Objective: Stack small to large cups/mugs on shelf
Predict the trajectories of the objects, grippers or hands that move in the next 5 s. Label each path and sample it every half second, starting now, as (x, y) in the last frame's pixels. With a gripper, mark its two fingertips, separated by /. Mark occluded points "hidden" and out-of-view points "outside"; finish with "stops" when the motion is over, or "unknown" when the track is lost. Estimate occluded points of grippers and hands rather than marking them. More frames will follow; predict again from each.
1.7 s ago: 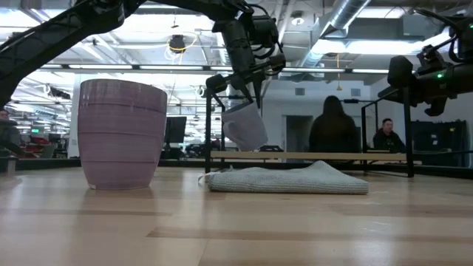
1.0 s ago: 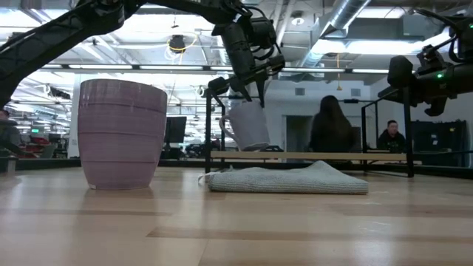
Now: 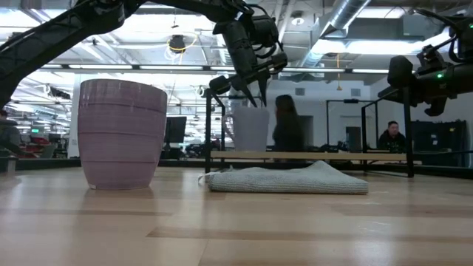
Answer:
robot's left gripper: (258, 110)/(264, 107) (259, 110)/(265, 107) (263, 102)/(267, 98) (255, 89)/(257, 86) (264, 61)/(266, 58) (263, 53)/(265, 50) (272, 65)/(274, 62) (229, 52)/(230, 49) (200, 75)/(201, 72) (201, 65)/(200, 61) (232, 86)/(235, 84)

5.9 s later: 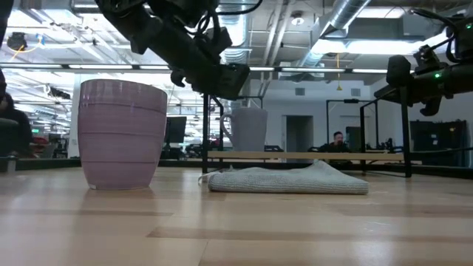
robot's left gripper: (231, 99)/(236, 100) (226, 115)/(231, 116) (221, 115)/(226, 116) (231, 121)/(236, 121) (244, 124)/(247, 124) (232, 94)/(233, 92) (241, 86)/(241, 84) (212, 65)/(213, 64) (167, 57)/(167, 56) (151, 56)/(151, 55) (147, 64)/(146, 63)
robot's right gripper: (374, 95)/(376, 97) (374, 95)/(376, 97) (374, 95)/(376, 97) (374, 96)/(376, 97) (374, 94)/(376, 95) (374, 94)/(376, 95) (374, 83)/(376, 85) stops

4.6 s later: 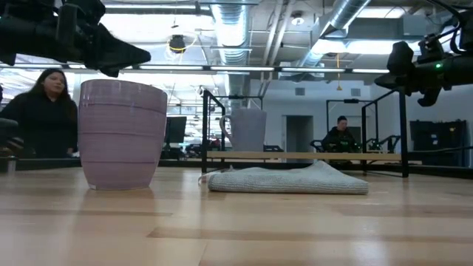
robot's left gripper: (151, 58)/(150, 56) (146, 66)/(145, 65) (145, 71)/(144, 70) (145, 76)/(145, 76) (145, 77)/(145, 76) (143, 83)/(143, 82) stops
robot's right gripper: (375, 80)/(377, 82) (375, 83)/(377, 85) (374, 83)/(377, 85) (374, 83)/(377, 85) (374, 83)/(377, 85) (375, 81)/(377, 83) (371, 53)/(372, 55) (377, 22)/(377, 24) outside/(396, 4) outside outside

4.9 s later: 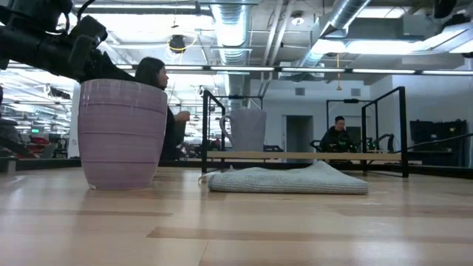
robot's left gripper: (142, 86)/(142, 86) (142, 86)/(142, 85) (141, 89)/(141, 88) (146, 71)/(146, 71) (146, 73)/(146, 72) (145, 74)/(146, 74) (135, 51)/(132, 49) (133, 51)/(133, 46) (88, 51)/(91, 49) (54, 48)/(56, 46) (48, 59)/(73, 45)
robot's right gripper: outside outside outside/(399, 1) (387, 25)/(385, 34) (382, 19)/(381, 28) (382, 19)/(381, 28) (381, 22)/(381, 30) (381, 24)/(382, 32) (381, 25)/(381, 33) stops

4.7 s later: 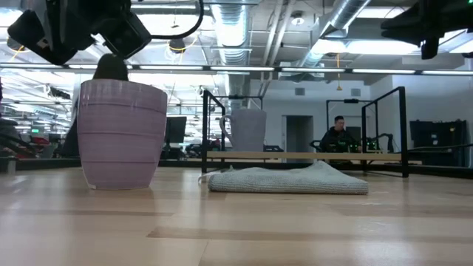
pink ribbed mug: (122, 133) (122, 133) (122, 133) (122, 133) (122, 133) (116, 132) (121, 131) (126, 126) (125, 126) (156, 123) (204, 82)
robot's left gripper: (56, 53)/(62, 48) (68, 70)/(103, 60) (110, 51)/(145, 35) (68, 72)/(97, 70) (60, 88)/(91, 89) (53, 114)/(86, 114) (65, 118)/(77, 118) (85, 125)/(87, 125) (86, 132)/(88, 132) (134, 131)/(134, 130) (212, 68)/(212, 68)
robot's right gripper: (381, 27)/(381, 35) (381, 29)/(381, 37) (381, 33)/(382, 41) stops

